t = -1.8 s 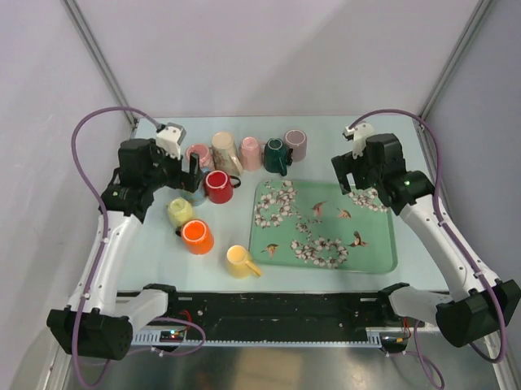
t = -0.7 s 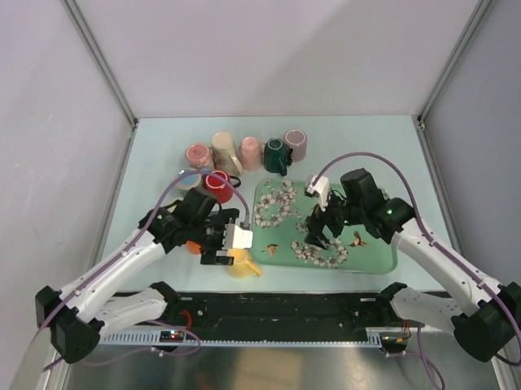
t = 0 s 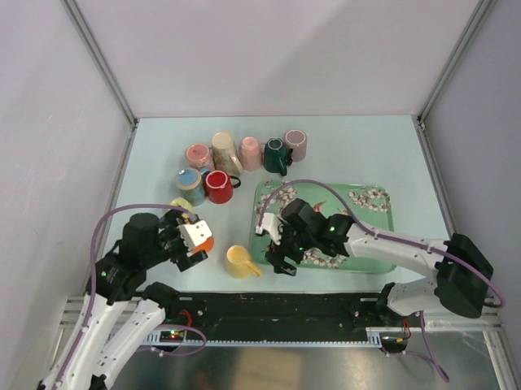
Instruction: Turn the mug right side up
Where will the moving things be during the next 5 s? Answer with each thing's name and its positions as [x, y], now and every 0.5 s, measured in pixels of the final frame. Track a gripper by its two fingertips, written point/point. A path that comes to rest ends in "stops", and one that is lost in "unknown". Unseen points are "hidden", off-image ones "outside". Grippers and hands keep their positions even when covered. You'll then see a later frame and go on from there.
yellow mug: [240, 262] [238, 261] [237, 258] [246, 241] [278, 210] [284, 207] [285, 203] [280, 204] [270, 215] [264, 227] [264, 227]
robot's left gripper: [186, 220]/[202, 248] [162, 219]/[187, 240] [162, 219]/[187, 240] [168, 217]/[190, 242] [198, 199]/[208, 229] [248, 186]/[251, 211] [268, 192]/[269, 209] [276, 193]/[276, 193] [260, 200]/[260, 200] [259, 215]/[259, 215] [260, 216]/[260, 216]
robot's right gripper: [275, 271]/[280, 248] [249, 265]/[256, 247] [250, 267]/[253, 260] [255, 263]/[255, 260] [289, 224]/[290, 223] [294, 221]/[294, 222] [293, 218]/[293, 218] [298, 204]/[299, 209] [317, 225]/[323, 205] [301, 232]/[300, 213] [281, 228]/[280, 223]

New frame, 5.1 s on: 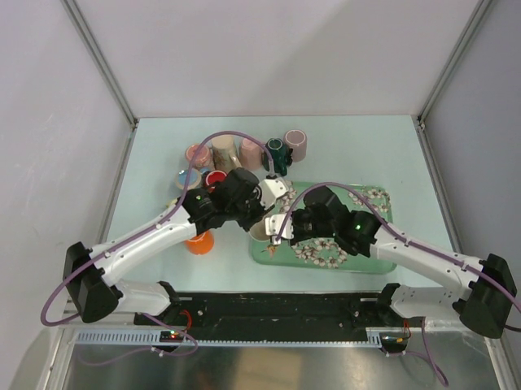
yellow mug: [263, 228] [313, 219] [353, 205] [369, 191] [373, 188] [377, 188] stops
robot's left gripper: [258, 212]/[262, 219] [249, 188]/[268, 212] [243, 184]/[262, 207] [243, 183]/[261, 207] [243, 183]/[261, 207] [241, 183]/[259, 207] [234, 183]/[252, 207] [189, 194]/[212, 215] [206, 172]/[226, 190] [171, 191]/[197, 204] [174, 214]/[196, 223]
robot's right gripper: [281, 225]/[280, 223] [328, 222]/[329, 219] [369, 210]/[370, 208] [379, 195]/[380, 193] [387, 195]/[392, 189] [395, 192]/[401, 185] [399, 192]/[406, 184] [349, 197]/[360, 178] [315, 218]/[320, 200] [326, 221]/[335, 205] [324, 221]/[332, 205]

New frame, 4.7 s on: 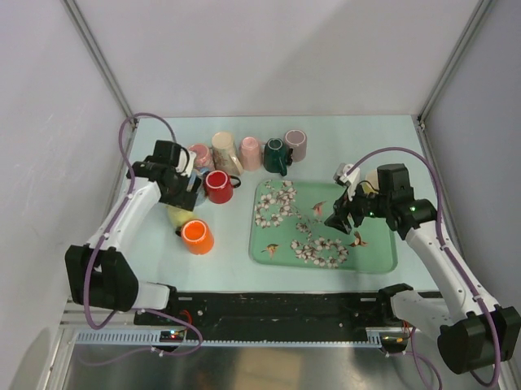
orange mug: [196, 236] [196, 236] [197, 236] [207, 232] [218, 225] [219, 226] [220, 227] [224, 228] [228, 229] stops
robot's left gripper: [164, 200]/[190, 208] [176, 218]/[195, 232] [198, 236]/[201, 250] [219, 223]/[222, 229] [219, 196]/[231, 215] [204, 210]/[214, 231] [199, 227]/[209, 246] [223, 247]/[229, 267] [212, 222]/[223, 242] [171, 206]/[195, 217] [156, 209]/[183, 215]
robot's right gripper: [325, 222]/[333, 206] [323, 222]/[332, 207] [323, 221]/[331, 206] [325, 221]/[334, 207] [330, 221]/[339, 207] [329, 221]/[339, 208] [329, 222]/[339, 209] [328, 222]/[338, 210] [312, 223]/[322, 212] [251, 242]/[262, 226] [226, 250]/[245, 234]

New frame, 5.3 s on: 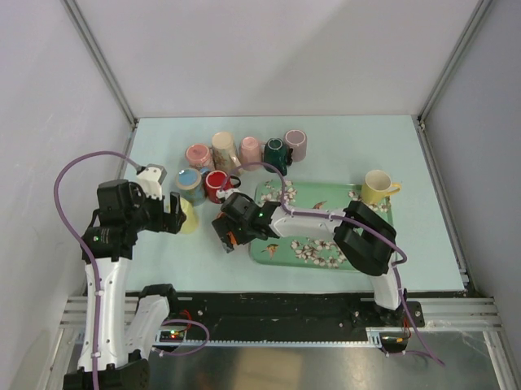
orange mug: [230, 229] [231, 219] [231, 219] [231, 219] [231, 219] [246, 187] [253, 189] [257, 193] [256, 209] [248, 235] [256, 239]
robot's left gripper: [158, 210]/[185, 216] [160, 210]/[186, 215] [160, 208]/[185, 213] [162, 209]/[187, 214] [167, 206]/[190, 220] [190, 177]/[206, 206] [234, 181]/[239, 207] [247, 183]/[249, 188] [243, 192]/[243, 192] [242, 225]/[242, 225] [253, 223]/[253, 223]
robot's right gripper: [227, 246]/[249, 232] [240, 231]/[257, 218] [240, 240]/[246, 226] [245, 231]/[247, 227] [245, 231]/[246, 229] [260, 201]/[260, 200] [268, 213]/[268, 213] [271, 211]/[271, 211] [281, 194]/[283, 191] [298, 235]/[298, 212] [280, 245]/[277, 227]

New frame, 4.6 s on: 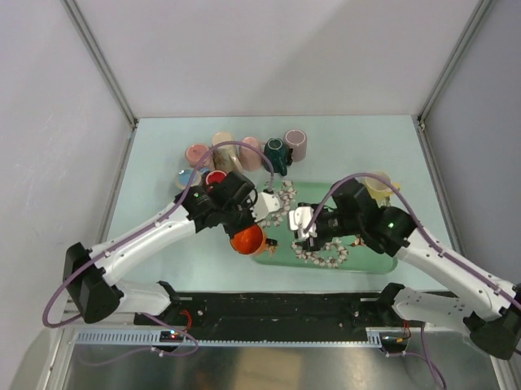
orange mug: [249, 239] [259, 239] [279, 236] [337, 225] [362, 228] [369, 219] [379, 213] stops
robot's left gripper: [244, 227]/[244, 227] [253, 222]/[253, 223] [249, 204]/[265, 227] [232, 189]/[250, 211] [232, 190]/[249, 212] [231, 191]/[248, 213] [232, 191]/[249, 214] [233, 192]/[249, 214] [230, 193]/[246, 216] [229, 192]/[245, 215] [189, 189]/[212, 208]
robot's right gripper: [295, 242]/[293, 220] [277, 239]/[275, 227] [295, 236]/[294, 233] [356, 232]/[357, 229] [375, 233]/[377, 230] [388, 222]/[390, 219] [399, 224]/[405, 212] [379, 218]/[387, 206] [375, 222]/[380, 214] [381, 223]/[385, 214] [359, 227]/[367, 212]

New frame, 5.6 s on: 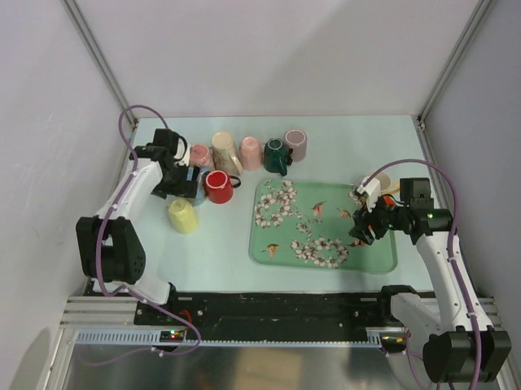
red mug: [220, 187] [220, 187] [220, 187] [220, 187] [220, 187] [219, 190] [221, 199] [222, 199] [222, 200] [225, 210] [228, 222]
robot's left gripper: [167, 197]/[193, 200] [201, 168]/[223, 180] [215, 166]/[234, 179] [215, 165]/[233, 179] [214, 176]/[231, 189] [220, 189]/[234, 203] [220, 197]/[237, 212] [211, 181]/[234, 193] [213, 185]/[233, 197] [219, 197]/[235, 213] [222, 212]/[238, 231]
robot's right gripper: [350, 232]/[359, 219] [350, 231]/[360, 219] [352, 232]/[364, 220] [352, 231]/[364, 220] [350, 230]/[361, 219] [345, 231]/[355, 220] [345, 231]/[355, 220] [348, 229]/[358, 218] [348, 229]/[359, 219] [342, 231]/[352, 220] [325, 246]/[330, 232]

